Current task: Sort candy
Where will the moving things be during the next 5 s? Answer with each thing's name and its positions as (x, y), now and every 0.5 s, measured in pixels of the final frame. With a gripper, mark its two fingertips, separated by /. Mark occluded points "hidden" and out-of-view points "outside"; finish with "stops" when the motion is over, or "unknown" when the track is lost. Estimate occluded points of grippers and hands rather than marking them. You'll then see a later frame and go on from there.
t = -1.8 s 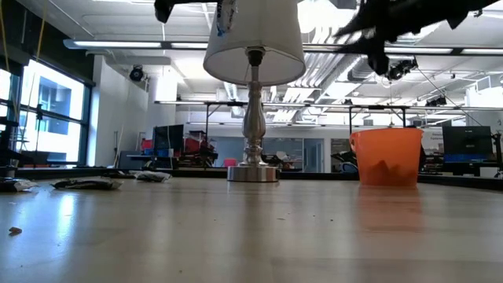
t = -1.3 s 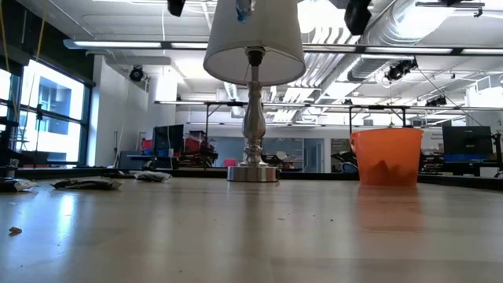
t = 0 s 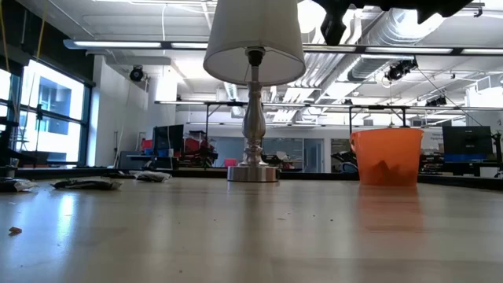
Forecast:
white and blue Hershey's candy bar: hidden hidden (224, 186) (215, 192) (215, 192) (215, 192) (224, 193) (237, 193) (246, 115) (256, 36) (259, 3)
robot's left gripper: outside outside outside outside (207, 131)/(207, 122) (208, 161)/(211, 150) (212, 189)/(216, 179) (216, 217)/(221, 212) (230, 172)/(230, 171) (256, 33)/(257, 33) (257, 4)/(257, 4)
robot's right gripper: outside outside outside outside/(301, 7) (320, 4)/(314, 24) (336, 19)/(329, 39) (340, 27)/(333, 46) (342, 31)/(335, 50) (344, 33)/(336, 52) (312, 6)/(306, 23) outside

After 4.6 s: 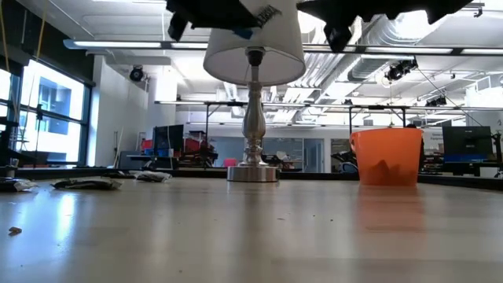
white and blue Hershey's candy bar: (258, 20) (260, 3) (265, 3) (266, 2) (265, 1) (264, 1) (263, 0) (267, 0) (268, 0) (273, 5) (279, 12)
robot's left gripper: (252, 26)/(252, 25) (257, 4)/(257, 4) (266, 5)/(266, 5) outside outside outside outside outside outside outside outside
robot's right gripper: outside/(299, 7) outside outside outside/(275, 3) outside/(275, 3) outside outside outside outside outside (283, 1)/(283, 1)

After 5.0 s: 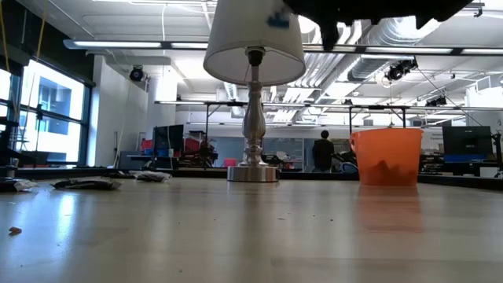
white and blue Hershey's candy bar: (279, 12) (353, 79) (387, 116) hidden hidden hidden hidden hidden hidden hidden hidden
dark brown candy bar: (86, 185) (86, 185) (86, 185) (86, 185) (86, 185) (86, 185) (86, 185) (87, 184) (92, 181) (182, 106) (249, 24)
robot's left gripper: outside outside outside outside outside (102, 115)/(104, 111) (103, 137)/(93, 139) (95, 179)/(83, 183) (92, 187)/(89, 189) (184, 116)/(184, 116) (260, 15)/(260, 15)
robot's right gripper: (283, 1)/(283, 1) (348, 69)/(348, 69) (381, 109)/(381, 109) (378, 112)/(382, 113) (366, 94)/(370, 103) (358, 85)/(363, 95) (358, 88)/(362, 97) (358, 88)/(362, 97) (357, 88)/(360, 96) (360, 82)/(362, 92) outside/(312, 7)

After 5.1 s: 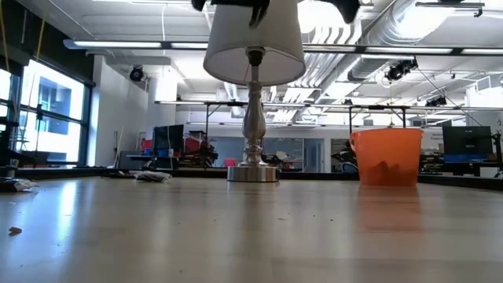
dark brown candy bar: (260, 9) (260, 5) (259, 2) (259, 0) hidden hidden (266, 0) (270, 2) hidden hidden hidden
robot's left gripper: (265, 3)/(265, 3) outside outside outside outside outside outside outside (236, 10)/(241, 5) (207, 35)/(212, 29) (219, 28)/(225, 21)
robot's right gripper: outside outside outside outside outside outside outside outside (297, 10)/(297, 10) outside outside

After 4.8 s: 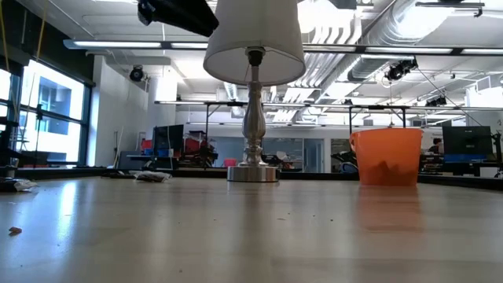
brown and silver candy bar: (14, 186) (14, 186) (14, 186) (14, 185) (14, 183) (14, 181) (51, 147) (145, 64) (200, 14) hidden hidden
robot's left gripper: (213, 33)/(219, 27) (219, 28)/(226, 20) (157, 83)/(158, 81) (31, 130)/(21, 132) outside outside outside (112, 124)/(112, 124) outside outside outside
robot's right gripper: outside outside outside outside/(489, 10) (457, 8)/(439, 40) (446, 41)/(432, 64) (442, 43)/(429, 65) (391, 42)/(384, 60) outside outside outside

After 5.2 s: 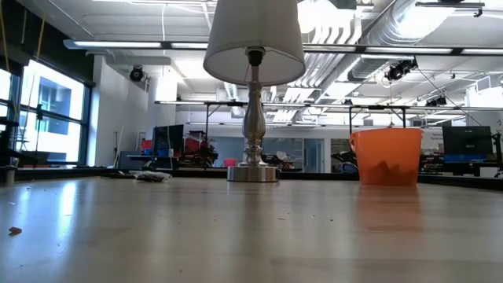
robot's left gripper: outside outside outside outside (203, 10)/(211, 8) (201, 8)/(209, 7) (173, 56)/(175, 59) (105, 123)/(102, 129) (112, 157)/(108, 164) (152, 147)/(152, 151) (154, 154)/(152, 158)
robot's right gripper: outside outside outside outside outside outside outside (369, 61)/(374, 73) (330, 83)/(336, 91) (326, 90)/(332, 95) (330, 93)/(333, 97)

